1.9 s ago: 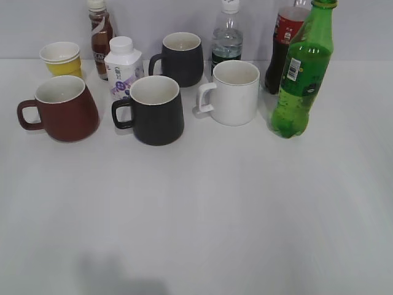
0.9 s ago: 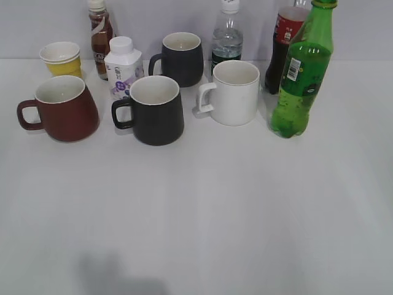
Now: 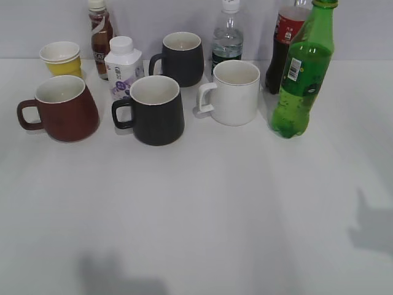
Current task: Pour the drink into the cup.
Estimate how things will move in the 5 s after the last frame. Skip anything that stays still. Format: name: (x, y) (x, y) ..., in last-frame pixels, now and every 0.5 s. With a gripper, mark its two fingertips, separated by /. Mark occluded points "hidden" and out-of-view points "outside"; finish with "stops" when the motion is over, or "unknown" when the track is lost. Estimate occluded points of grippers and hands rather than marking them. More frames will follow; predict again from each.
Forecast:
dark red mug: (63, 109) (63, 109) (63, 109) (62, 109) (64, 108) (70, 106) (75, 103) (74, 103) (71, 103) (70, 103) (52, 95)
robot's left gripper: outside outside (7, 123)/(22, 124) (19, 116)/(34, 117) (30, 104)/(44, 105) (41, 99)/(54, 101) (44, 105)/(56, 108) (30, 102)/(42, 105) (38, 95)/(50, 98) (49, 91)/(52, 92) (26, 78)/(29, 79)
robot's right gripper: outside outside outside outside outside outside outside outside outside outside (331, 89)/(371, 76)

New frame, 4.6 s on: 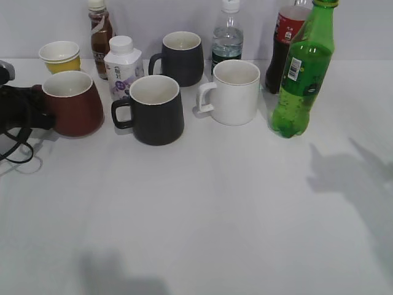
dark red mug: (70, 104) (47, 93) (79, 114) (111, 134) (137, 140) (162, 145) (174, 150) (188, 158) (194, 161) (197, 168) (201, 172)
green soda bottle: (303, 71) (304, 71) (303, 68) (303, 64) (301, 37) (300, 9) (280, 8) (264, 29) (259, 59) (260, 74) (262, 81)
robot's left gripper: (47, 91)/(50, 92) (18, 81)/(21, 81) (37, 81)/(41, 83) (85, 106)/(89, 108) (117, 119)/(120, 121) (145, 121)/(148, 123) (152, 119)/(155, 121) (164, 124)/(166, 126) (175, 129)/(177, 131) (179, 130)/(181, 132) (186, 129)/(188, 132)
robot's right gripper: outside (313, 101)/(350, 91) (279, 101)/(311, 94) (276, 87)/(299, 83) (286, 66)/(309, 60) (278, 24)/(302, 9) (258, 25)/outside (251, 64)/(260, 34) (254, 84)/(256, 53) (262, 85)/(261, 56) (263, 85)/(260, 56)

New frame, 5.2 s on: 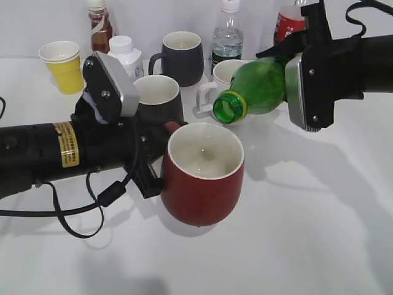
dark red mug: (202, 173) (204, 179) (213, 186) (214, 186) (214, 188) (211, 194) (210, 202) (209, 206) stops
green soda bottle: (263, 83) (264, 87) (265, 88) (265, 89) (266, 91) (266, 91) (266, 92) (267, 92) (268, 90) (268, 90) (266, 86)
robot's left gripper: (187, 130)/(189, 133) (190, 133)/(192, 137) (199, 139)/(201, 142) (201, 139)/(203, 142) (201, 140)/(203, 143) (199, 147)/(201, 150) (200, 155)/(202, 158) stops
robot's right gripper: (264, 85)/(260, 56) (264, 85)/(259, 56) (265, 85)/(259, 56) (266, 84)/(259, 57) (266, 82)/(258, 56) (266, 82)/(258, 55) (266, 81)/(258, 55) (267, 81)/(258, 55) (267, 78)/(258, 52) (267, 77)/(258, 52) (267, 75)/(259, 48)

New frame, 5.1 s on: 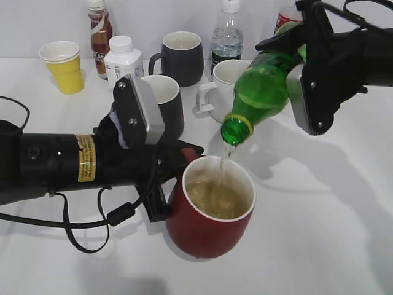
dark red mug: (210, 205) (158, 153) (106, 101) (54, 48) (61, 79) (69, 96) (73, 105) stops
green soda bottle: (266, 85) (274, 57) (283, 30) (291, 2) (312, 9) (338, 29) (317, 43) (309, 54) (303, 62) (303, 64) (302, 65)
robot's left gripper: (202, 155)/(203, 158) (192, 119)/(194, 122) (118, 60)/(121, 62) (24, 37)/(28, 37) (35, 73)/(38, 74) (43, 92)/(46, 93) (45, 97)/(49, 98) (31, 101)/(48, 105) (19, 111)/(37, 114) (19, 96)/(38, 98) (1, 115)/(20, 115)
robot's right gripper: (267, 74)/(260, 47) (257, 74)/(261, 43) (248, 29)/(267, 11) outside (303, 14)/(326, 12) (313, 47)/(335, 45) (289, 69)/(308, 64) (281, 81)/(299, 75) (270, 89)/(298, 80) (282, 106)/(312, 98) (323, 120)/(358, 119)

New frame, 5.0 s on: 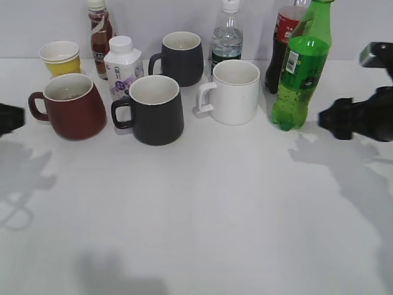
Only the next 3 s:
robot's left gripper: (1, 115)/(20, 115) outside outside stops
robot's right gripper: (323, 120)/(358, 119) (364, 166)/outside outside outside stops

